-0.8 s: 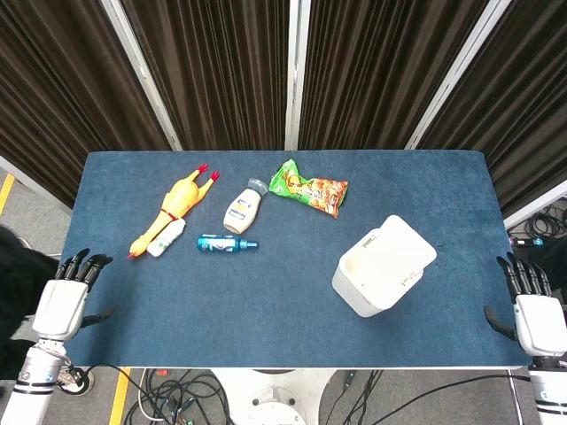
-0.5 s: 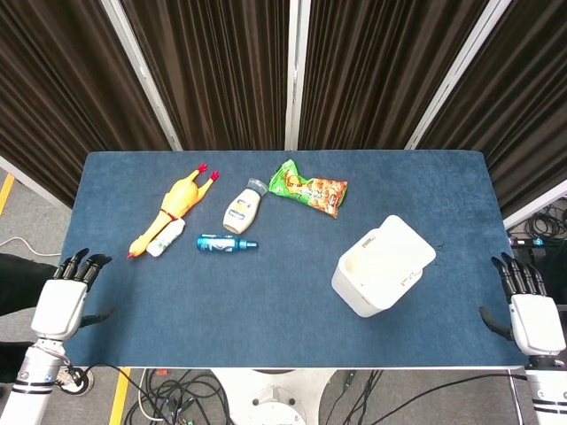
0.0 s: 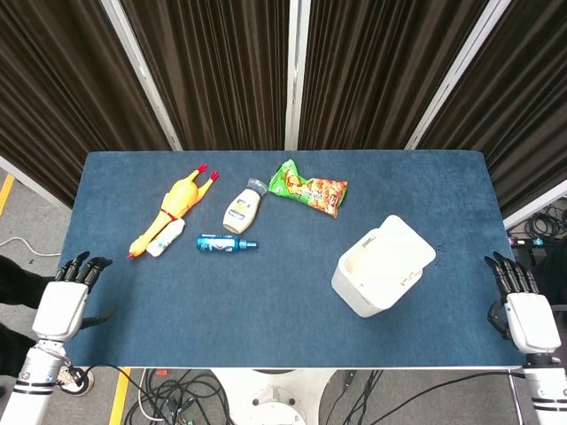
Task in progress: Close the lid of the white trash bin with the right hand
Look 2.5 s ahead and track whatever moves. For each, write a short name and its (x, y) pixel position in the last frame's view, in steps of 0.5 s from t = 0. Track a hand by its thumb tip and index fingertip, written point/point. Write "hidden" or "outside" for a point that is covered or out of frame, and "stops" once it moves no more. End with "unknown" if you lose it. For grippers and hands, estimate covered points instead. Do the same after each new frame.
right robot hand: (499, 301)/(485, 258) (469, 285)/(446, 245) (445, 291)/(419, 250) (425, 305)/(391, 269) (415, 312)/(376, 282) (412, 314)/(371, 285)

